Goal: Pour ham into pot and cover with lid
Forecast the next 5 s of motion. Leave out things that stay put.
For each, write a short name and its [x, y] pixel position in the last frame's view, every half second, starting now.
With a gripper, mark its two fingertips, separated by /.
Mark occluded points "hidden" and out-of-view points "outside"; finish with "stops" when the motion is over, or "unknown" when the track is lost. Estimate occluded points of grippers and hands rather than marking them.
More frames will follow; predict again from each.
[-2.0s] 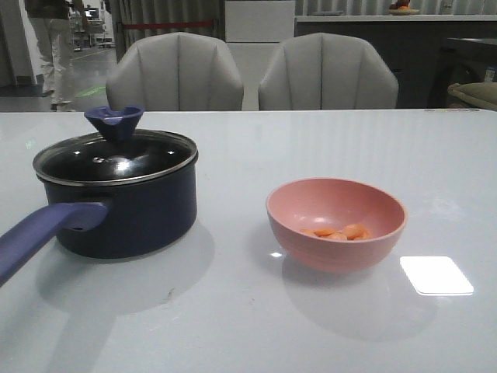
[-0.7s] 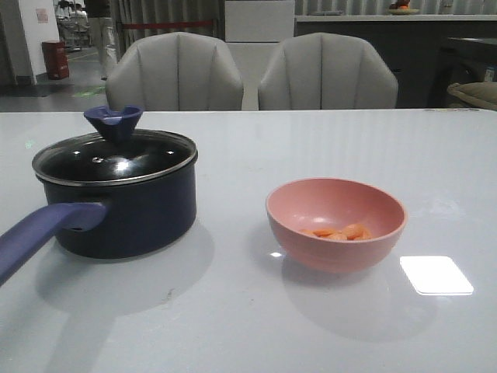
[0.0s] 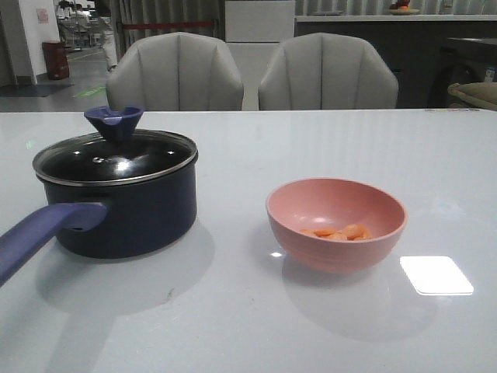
glass lid with blue knob: [115, 152] [115, 152] [115, 152] [115, 152] [115, 152] [110, 135] [102, 110] hidden [2, 212] [2, 215] [3, 219]
left gripper: outside outside outside [49, 84]/[126, 87] [80, 115]/[151, 121] [81, 111]/[147, 117] [71, 84]/[138, 90] outside outside outside outside

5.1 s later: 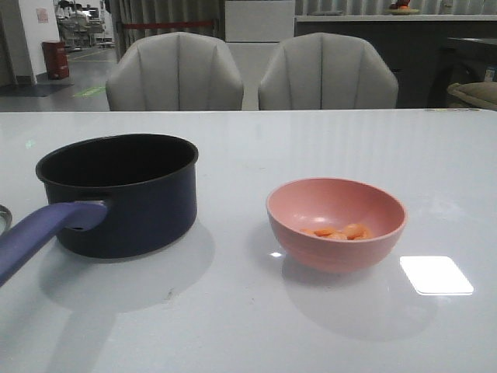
pink bowl: [336, 224] [336, 224] [336, 224] [336, 224] [336, 224] [336, 224] [338, 222] [325, 205] [248, 155] [169, 105] [90, 55]
orange ham slices: [337, 234] [337, 234] [337, 234] [337, 234] [337, 234] [337, 234] [341, 231] [326, 213] [253, 178] [178, 144] [103, 110]
right gripper: outside outside outside outside outside [381, 163]/[437, 167] [368, 219]/[403, 213] [362, 203]/[387, 198] [277, 163]/[301, 164] [189, 123]/[212, 130] [101, 83]/[124, 96]

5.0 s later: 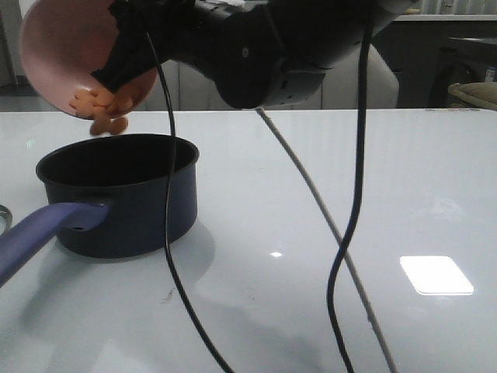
pink bowl: [89, 54] [106, 59] [98, 48] [184, 45] [238, 102] [292, 160] [345, 216] stops
right gripper: [99, 82]/[122, 95] [124, 105]/[143, 109] [95, 38]/[118, 48] [225, 38]/[251, 36] [271, 73]/[298, 72] [316, 109]/[346, 107] [362, 141]/[393, 140] outside outside outside outside

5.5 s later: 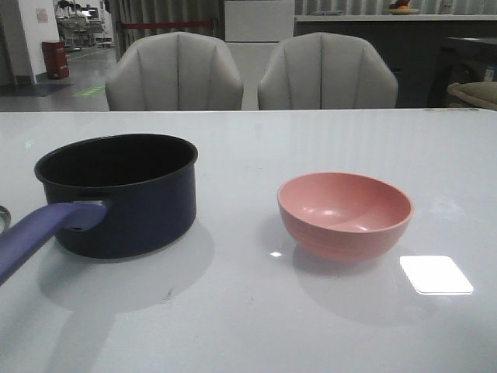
glass lid with blue knob: [3, 219] [3, 219] [3, 219] [3, 218] [12, 190] [37, 126] [67, 121] [98, 133] [111, 145] [112, 152] [113, 153]
left gripper: outside outside outside outside outside [9, 92]/[71, 95] [35, 101]/[94, 105] [68, 111]/[125, 118] [84, 123]/[139, 130] [88, 120]/[144, 128] [92, 96]/[149, 104]

